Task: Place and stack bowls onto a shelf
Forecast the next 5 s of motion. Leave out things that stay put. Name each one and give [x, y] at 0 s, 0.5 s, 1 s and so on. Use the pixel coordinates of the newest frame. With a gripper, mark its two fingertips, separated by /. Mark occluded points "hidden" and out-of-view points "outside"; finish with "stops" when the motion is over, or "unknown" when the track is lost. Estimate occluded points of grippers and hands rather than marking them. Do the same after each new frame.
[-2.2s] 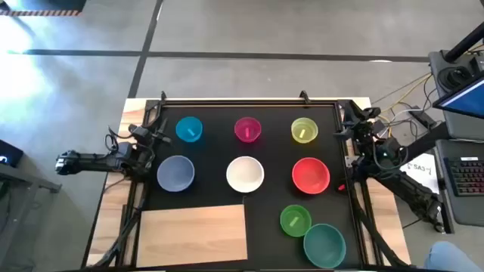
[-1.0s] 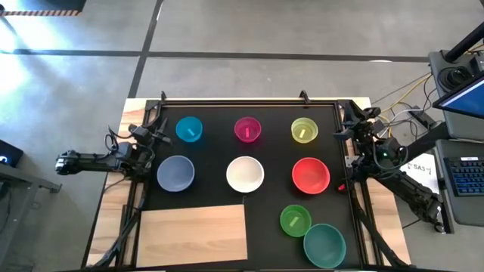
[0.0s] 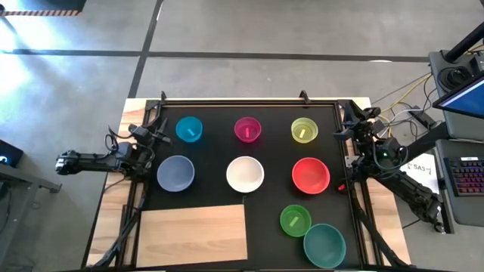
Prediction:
left gripper: [166, 119]/[171, 141] [166, 119]/[171, 141] [166, 119]/[171, 141] [166, 119]/[171, 141] [166, 119]/[171, 141] [167, 119]/[171, 141] [169, 120]/[172, 142] [176, 123]/[179, 145] [189, 125]/[194, 146] [195, 130]/[205, 143] [195, 133]/[205, 142]

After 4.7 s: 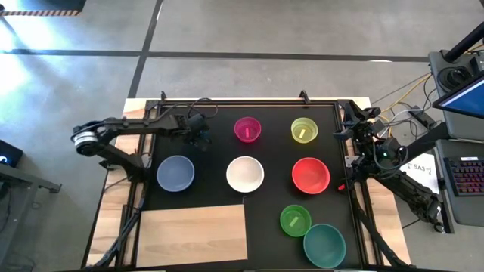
small translucent blue bowl: [189, 129] hidden hidden hidden [206, 152] [190, 185] [175, 218] [164, 238] [161, 239] stops
left gripper: [196, 131]/[208, 143] [194, 134]/[203, 142] [201, 141]/[208, 147] [208, 148]/[213, 152] [211, 160]/[214, 163] [196, 193]/[199, 196] [181, 226]/[184, 229] [171, 247]/[174, 249] [169, 245]/[175, 251] [178, 223]/[186, 237] [198, 181]/[195, 201]

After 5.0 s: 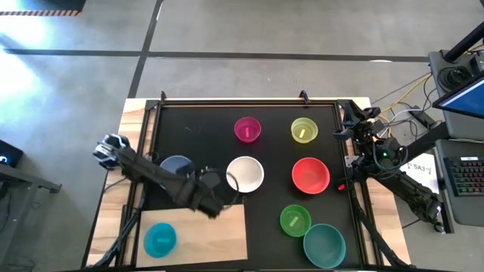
left gripper: [198, 181]/[195, 201] [194, 159]/[189, 181] [191, 162]/[186, 182] stops
right gripper: [334, 135]/[338, 104] [334, 135]/[338, 104] [334, 135]/[338, 104] [332, 138]/[334, 108] [331, 141]/[330, 112] [313, 141]/[311, 122] [290, 141]/[290, 134] [272, 148]/[271, 141] [262, 144]/[259, 135] [258, 144]/[254, 135] [256, 141]/[253, 137]

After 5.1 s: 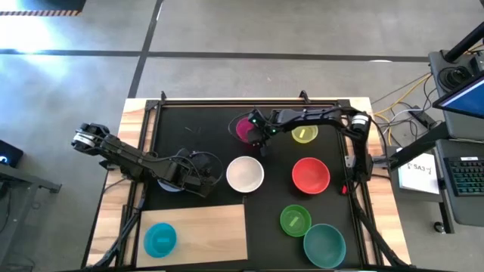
small translucent magenta bowl: [249, 130] [250, 131] [264, 170] [266, 193] [262, 199] [261, 201] [261, 196] [244, 190] [212, 197] [190, 213] [168, 229]
left gripper: [192, 165]/[187, 185] [209, 168]/[204, 187] [238, 177]/[236, 189] [252, 190]/[248, 204] [256, 203]/[250, 212] [253, 211]/[251, 214] [252, 206]/[250, 209] [239, 201]/[238, 204] [212, 208]/[210, 211] [192, 224]/[190, 227] [171, 240]/[169, 243]
right gripper: [256, 141]/[253, 138] [260, 140]/[258, 137] [278, 170]/[276, 167] [281, 189]/[278, 187] [279, 194]/[276, 192] [279, 196]/[274, 194] [282, 190]/[268, 187] [285, 174]/[274, 165] [299, 168]/[287, 159] [310, 172]/[298, 161] [321, 176]/[309, 163]

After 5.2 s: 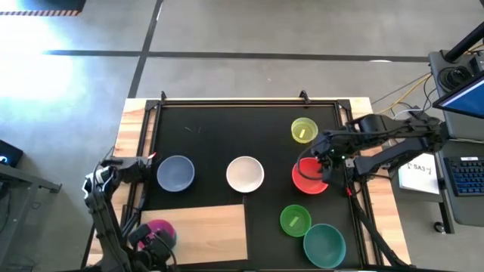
small translucent yellow bowl: [304, 130] [304, 130] [304, 130] [304, 130] [304, 130] [304, 130] [304, 130] [304, 130] [304, 130] [300, 130] [293, 131]
left gripper: [163, 247]/[161, 250] [165, 249]/[162, 252] [165, 249]/[163, 252] [166, 248]/[164, 252] [165, 246]/[166, 252] [177, 230]/[186, 242] [193, 218]/[200, 229] [198, 213]/[204, 222] [200, 209]/[206, 218] [201, 208]/[209, 215] [200, 206]/[212, 212]
right gripper: [325, 178]/[313, 163] [329, 176]/[317, 162] [326, 176]/[315, 162] [324, 176]/[314, 162] [324, 176]/[313, 161] [318, 167]/[310, 152] [312, 151]/[305, 139] [309, 145]/[301, 134] [309, 143]/[303, 136] [308, 141]/[304, 136] [306, 139]/[303, 136]

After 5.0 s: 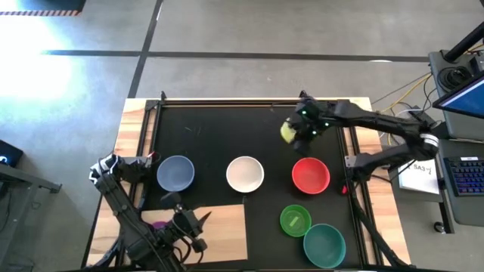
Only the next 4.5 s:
small translucent yellow bowl: [293, 131] [292, 182] [297, 226] [299, 237] [301, 239] [302, 240] [303, 235] [298, 216] [263, 191] [210, 199]
left gripper: [200, 206]/[212, 212] [219, 210]/[229, 217] [252, 219]/[252, 231] [275, 227]/[272, 244] [286, 231]/[284, 249] [293, 238]/[292, 251] [294, 242]/[292, 246] [292, 227]/[290, 230] [265, 202]/[264, 205] [220, 206]/[221, 210]
right gripper: [306, 139]/[303, 136] [306, 186]/[304, 183] [313, 225]/[311, 222] [315, 232]/[312, 230] [317, 234]/[314, 231] [319, 234]/[315, 232] [321, 232]/[312, 229] [323, 220]/[309, 212] [322, 205]/[311, 189] [323, 206]/[313, 189]

